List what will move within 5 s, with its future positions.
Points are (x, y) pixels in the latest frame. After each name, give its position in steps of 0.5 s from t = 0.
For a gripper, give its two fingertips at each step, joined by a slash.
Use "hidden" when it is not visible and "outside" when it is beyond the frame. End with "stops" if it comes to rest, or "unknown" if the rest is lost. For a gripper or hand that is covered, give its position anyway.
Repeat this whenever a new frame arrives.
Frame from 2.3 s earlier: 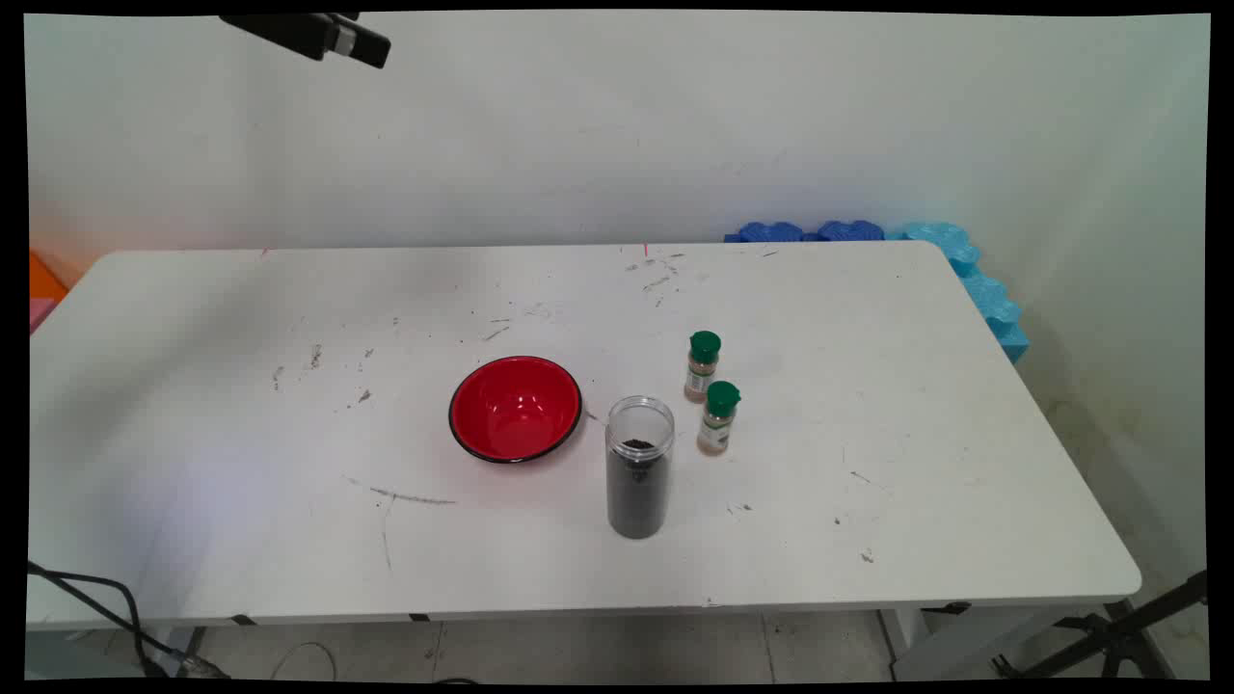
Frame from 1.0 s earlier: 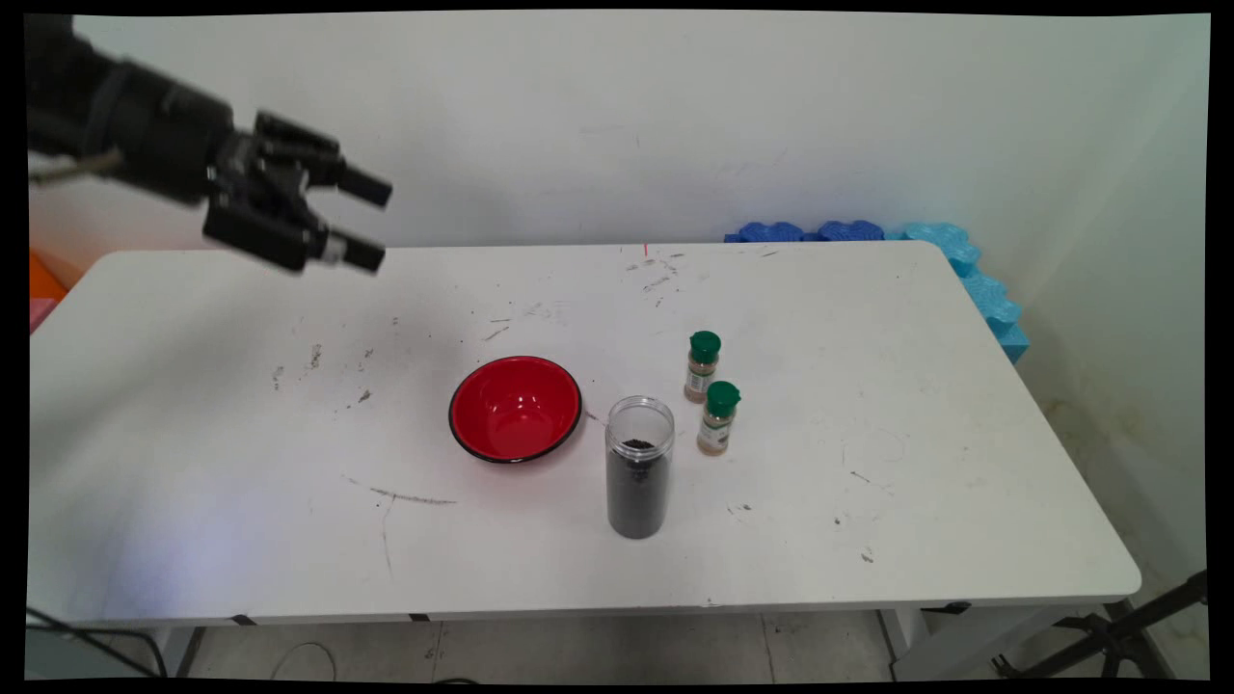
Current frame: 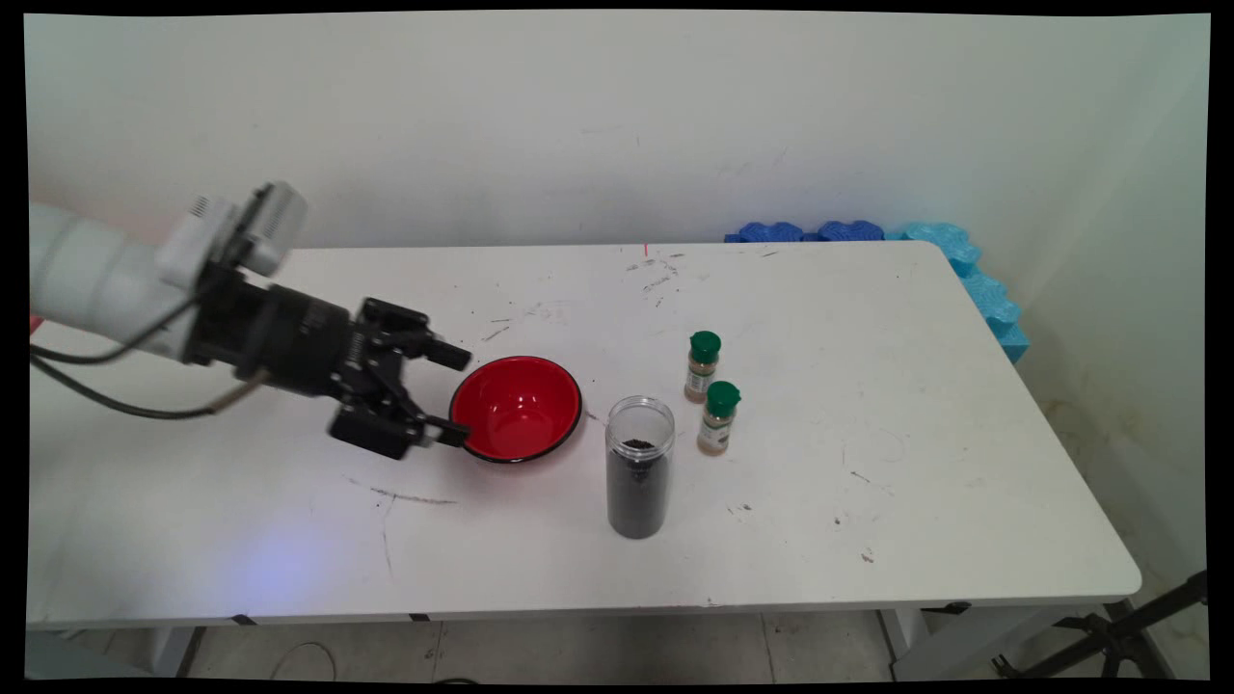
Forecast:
clear jar of black grains: (638, 467) (638, 467) (638, 467) (638, 467) (638, 467) (638, 467) (642, 465) (621, 442) (598, 416) (565, 370) (528, 345)
black two-finger gripper: (467, 436)/(469, 360) (524, 459)/(523, 383) (571, 480)/(568, 404) (598, 496)/(597, 419) (623, 501)/(621, 424) (641, 496)/(639, 421) (652, 485)/(650, 430) (632, 462)/(630, 409) (607, 438)/(605, 384) (573, 389)/(576, 338) (544, 347)/(536, 312)

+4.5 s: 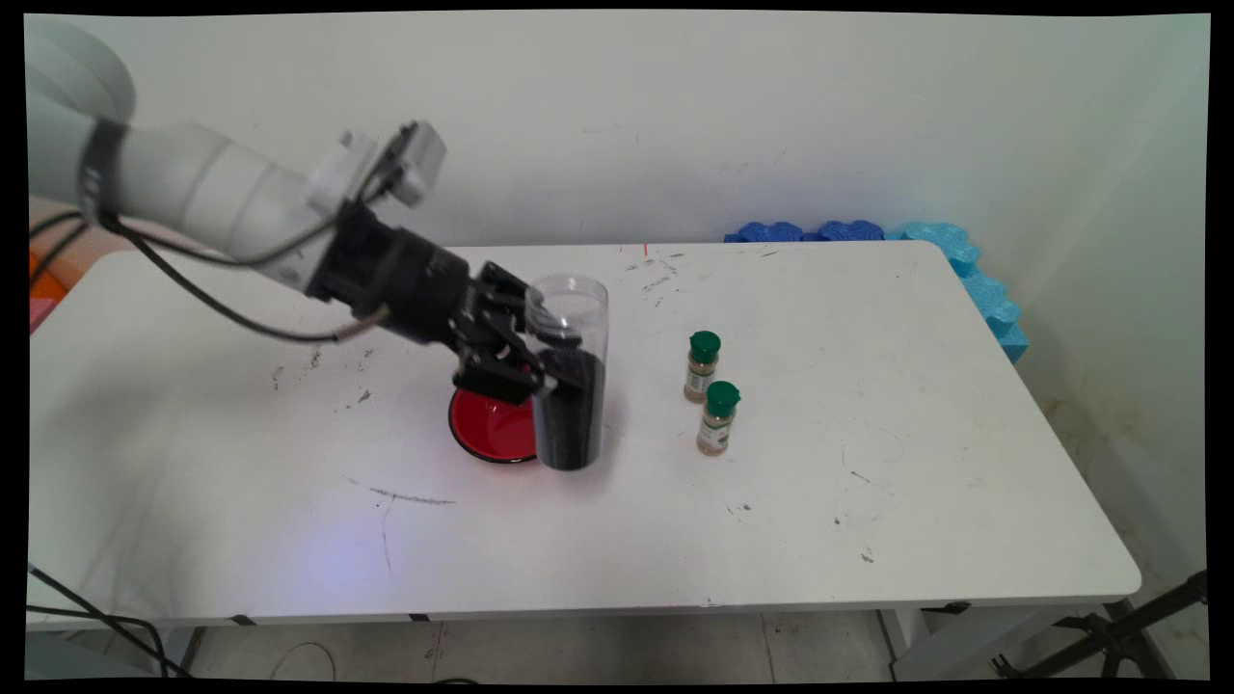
clear jar of black grains: (567, 372) (531, 347) (516, 353) (502, 361) (501, 369) (512, 377) (528, 382) (543, 377) (553, 372) (559, 367) (564, 362)
black two-finger gripper: (575, 391)/(578, 339) (546, 350)/(539, 314) (534, 346)/(522, 326) (524, 345)/(507, 340) (523, 343)/(498, 356) (532, 339)/(497, 372) (544, 335)/(503, 384) (552, 335)/(512, 389) (563, 332)/(524, 389) (565, 326)/(531, 387) (567, 321)/(538, 384)

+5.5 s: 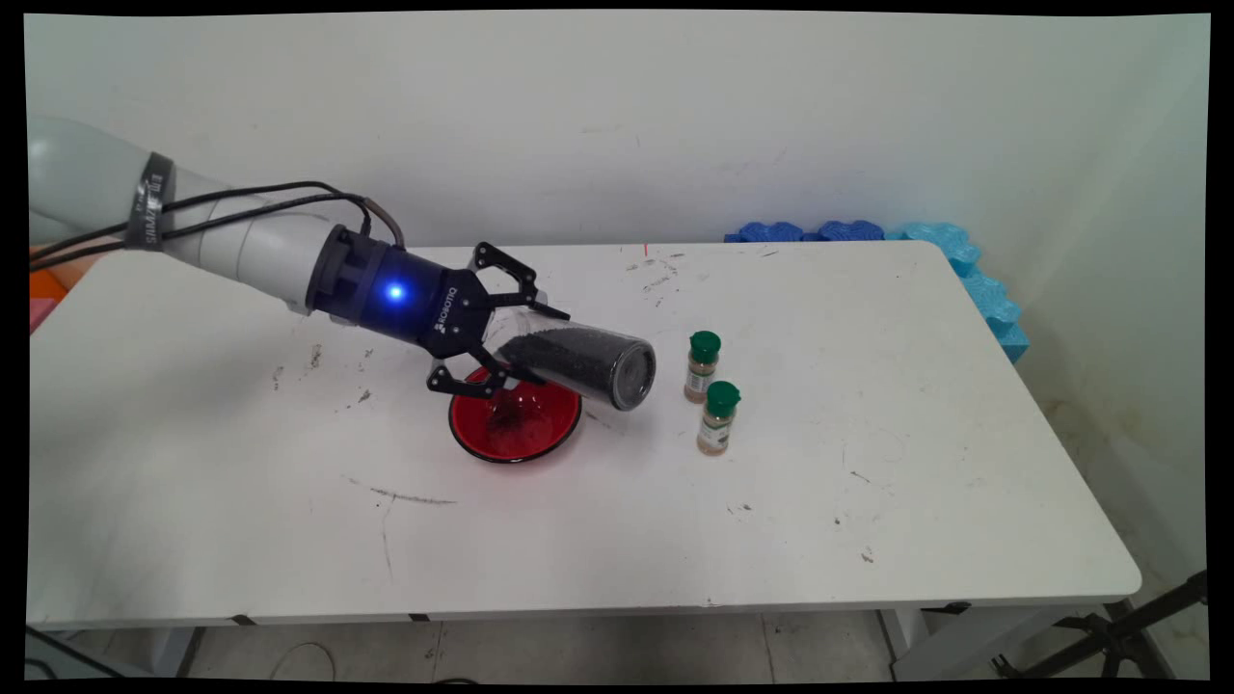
clear jar of black grains: (569, 357) (571, 353) (572, 349) (576, 344) (580, 337) (582, 334) (581, 336) (576, 342) (568, 349) (561, 357) (560, 347)
black two-finger gripper: (569, 316)/(544, 382) (569, 314)/(546, 380) (569, 313)/(547, 378) (572, 307)/(553, 373) (577, 301)/(559, 368) (578, 301)/(561, 368) (577, 301)/(560, 368) (576, 304)/(554, 366) (574, 311)/(546, 363) (573, 317)/(538, 359) (575, 316)/(544, 341)

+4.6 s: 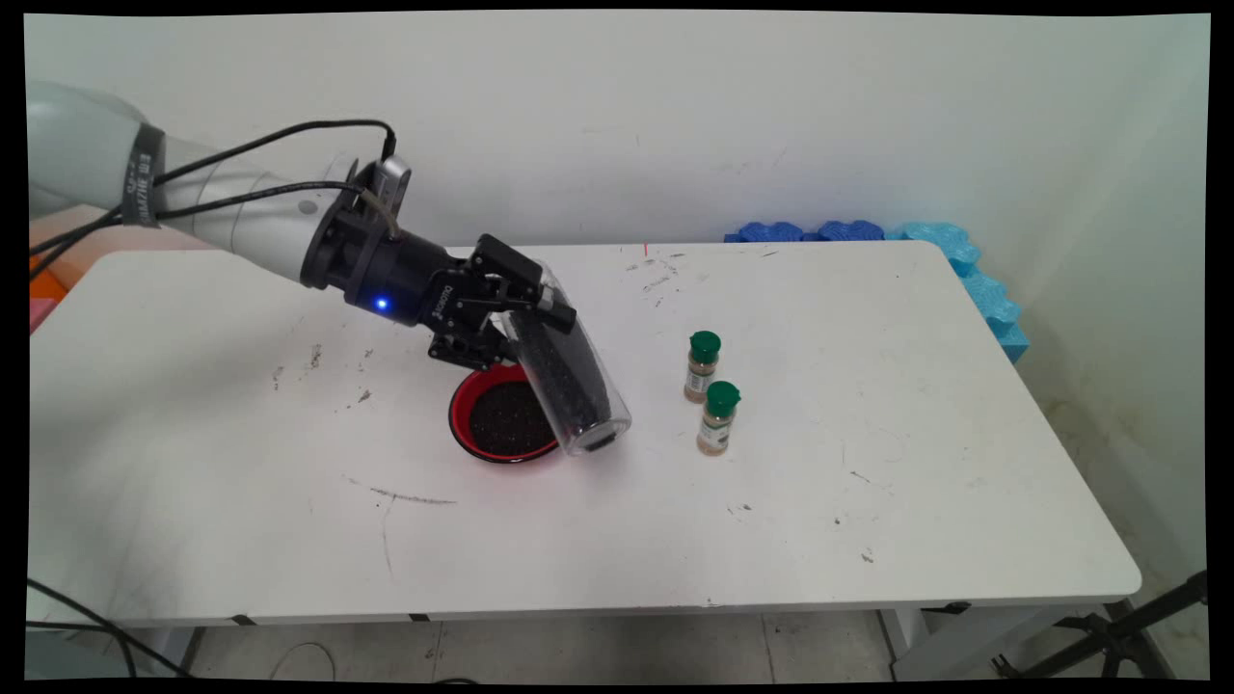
clear jar of black grains: (559, 359) (560, 344) (561, 330) (570, 308) (588, 283) (597, 287) (602, 315) (606, 345) (614, 376) (627, 402) (635, 420)
black two-finger gripper: (573, 318)/(536, 359) (576, 316)/(546, 337) (579, 313)/(557, 315) (586, 309)/(573, 279) (604, 297)/(596, 253) (613, 304)/(607, 258) (617, 333)/(611, 286) (622, 363)/(614, 316) (629, 396)/(622, 347) (643, 423)/(635, 372) (651, 440)/(643, 389)

